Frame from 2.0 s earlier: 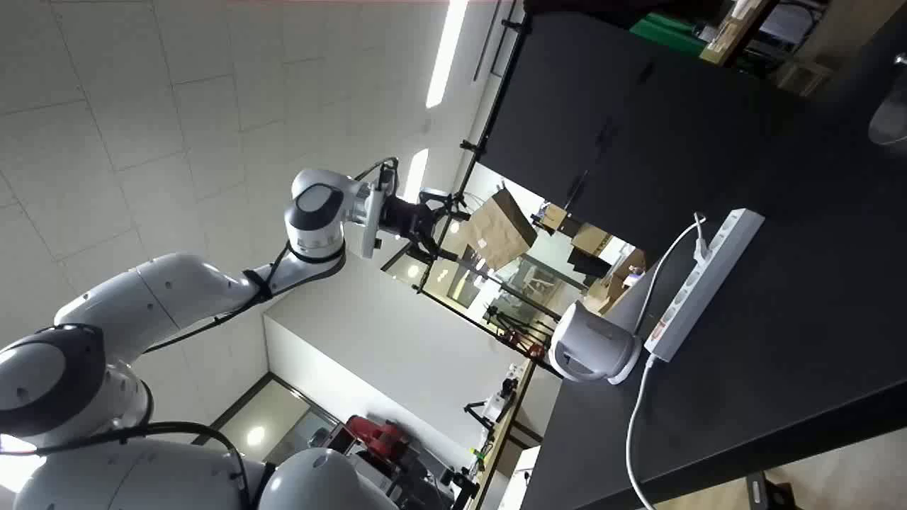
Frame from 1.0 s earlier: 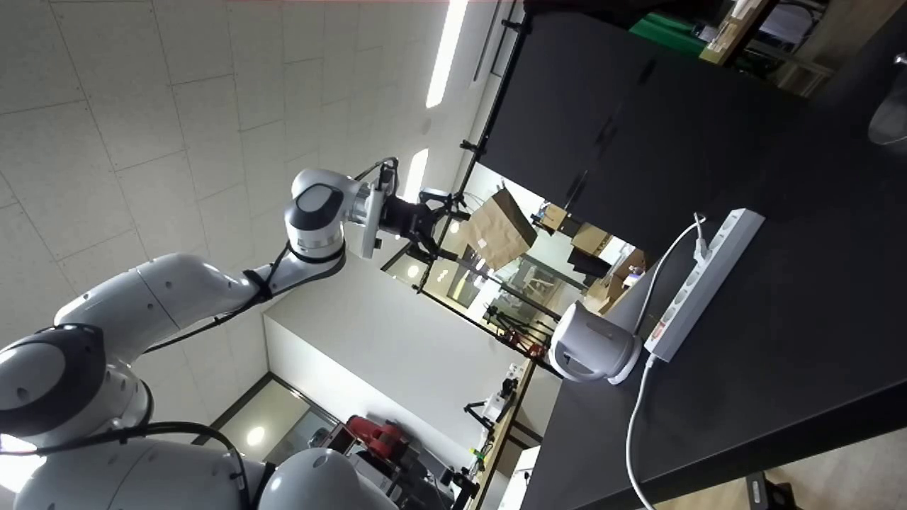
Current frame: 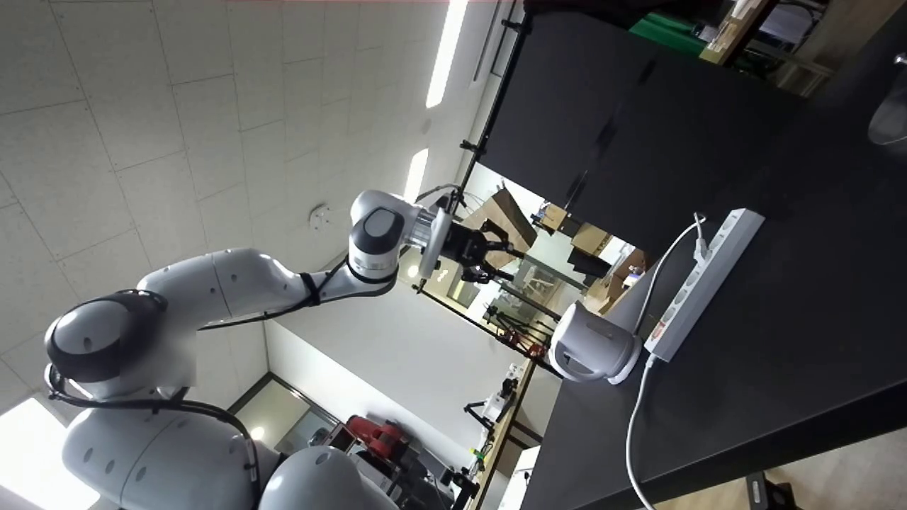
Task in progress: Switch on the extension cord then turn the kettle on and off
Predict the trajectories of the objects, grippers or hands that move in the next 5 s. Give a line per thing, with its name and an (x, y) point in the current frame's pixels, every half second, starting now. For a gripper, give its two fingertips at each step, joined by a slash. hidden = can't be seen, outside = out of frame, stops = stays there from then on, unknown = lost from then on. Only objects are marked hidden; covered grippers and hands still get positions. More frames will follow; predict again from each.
gripper: (523, 256)/(513, 277) (539, 280)/(538, 282) (554, 290)/(554, 290) (553, 290)/(553, 290) (563, 302)/(563, 302) (599, 316)/(599, 316) (628, 321)/(628, 321) (642, 323)/(642, 324) (650, 328)/(650, 329) stops

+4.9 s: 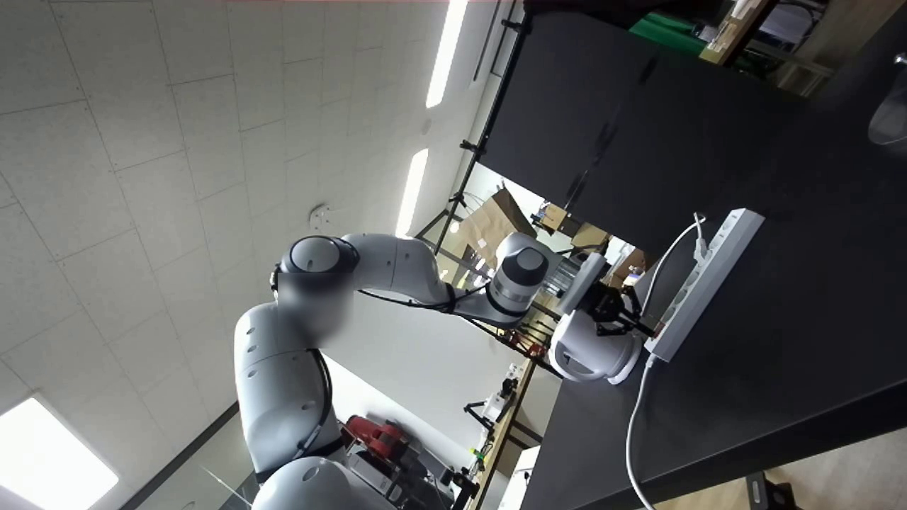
gripper: (654, 334)/(654, 334) (654, 334)/(654, 334) (655, 334)/(654, 334) (655, 334)/(654, 334) (657, 327)/(657, 327) (660, 314)/(660, 314) (661, 316)/(661, 316) (659, 322)/(659, 323) (659, 329)/(659, 330) stops

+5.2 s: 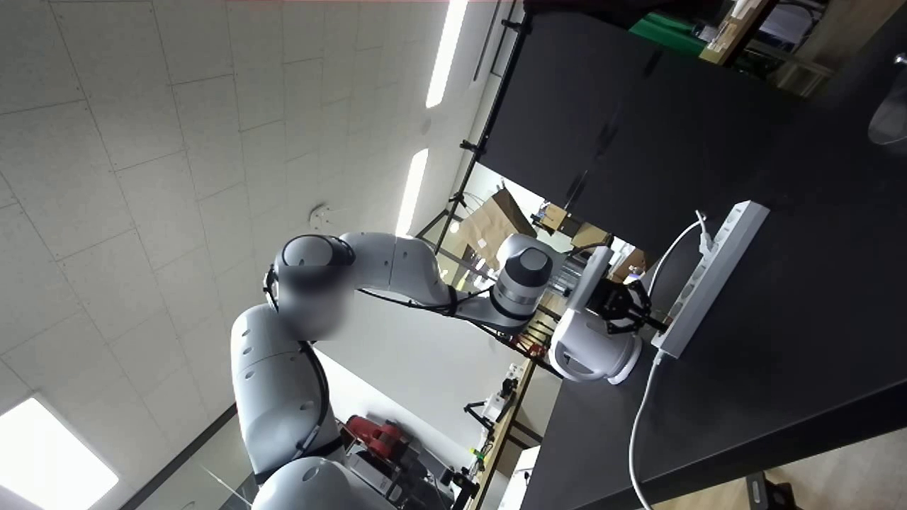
gripper: (666, 328)/(666, 328) (670, 324)/(670, 325) (676, 319)/(676, 320) (680, 316)/(680, 316) (681, 315)/(681, 316) (681, 315)/(681, 315) (681, 315)/(681, 315) (681, 315)/(680, 316) (663, 311)/(663, 311) (636, 307)/(635, 307) (618, 307)/(618, 308)

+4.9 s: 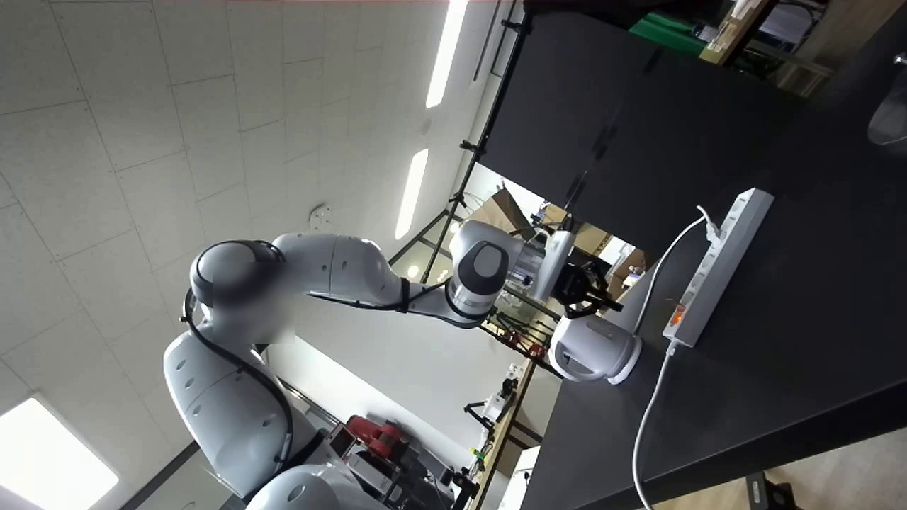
gripper: (621, 307)/(621, 308) (597, 316)/(597, 317) (579, 322)/(579, 322) (580, 321)/(580, 321) (571, 323)/(571, 324) (556, 337)/(556, 338) (548, 344)/(548, 344) (545, 345)/(545, 346) (547, 348)/(547, 349) stops

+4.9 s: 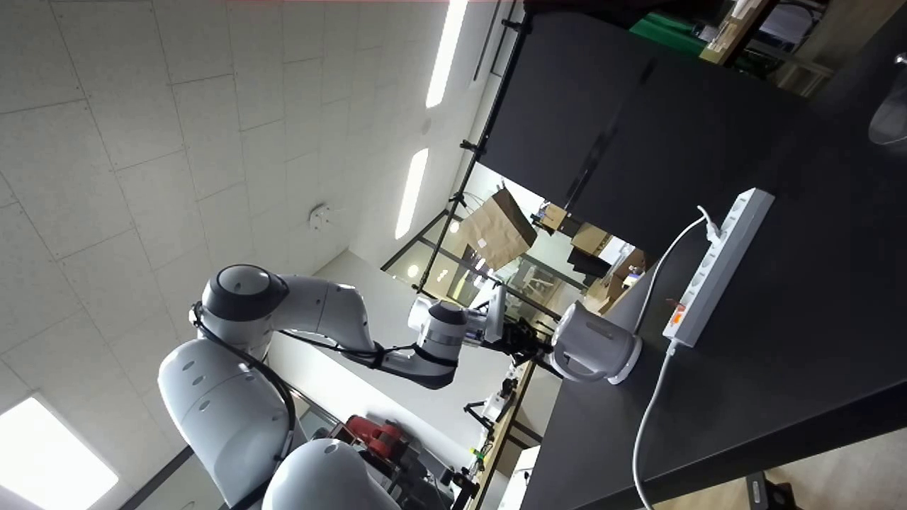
gripper: (551, 350)/(551, 351) (551, 349)/(551, 350) (542, 337)/(542, 337) (532, 329)/(532, 329) (533, 329)/(533, 330) (537, 337)/(537, 337) (538, 348)/(538, 348) (541, 349)/(541, 350) (543, 352)/(543, 352) stops

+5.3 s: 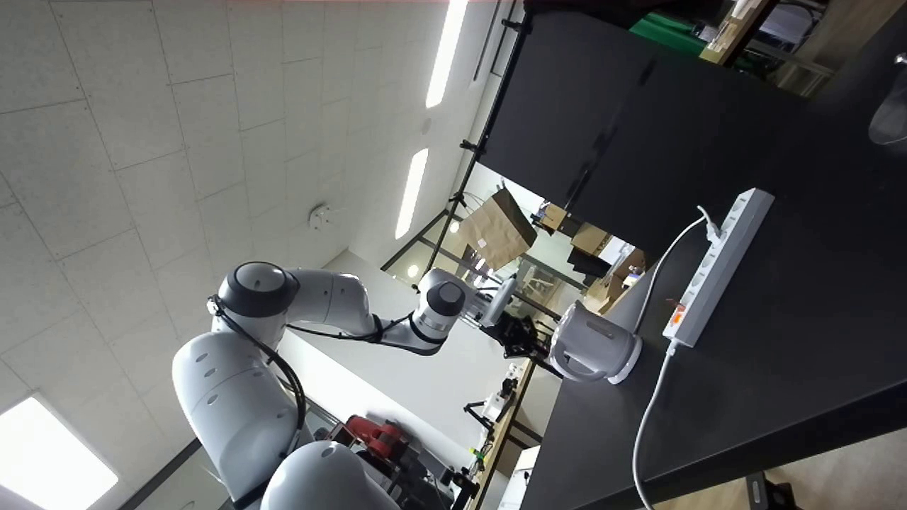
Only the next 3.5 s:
gripper: (547, 356)/(547, 356) (548, 358)/(548, 358) (548, 360)/(548, 360) (550, 363)/(550, 363) (552, 366)/(552, 366) (535, 369)/(535, 369) (525, 352)/(519, 363) (524, 341)/(514, 365)

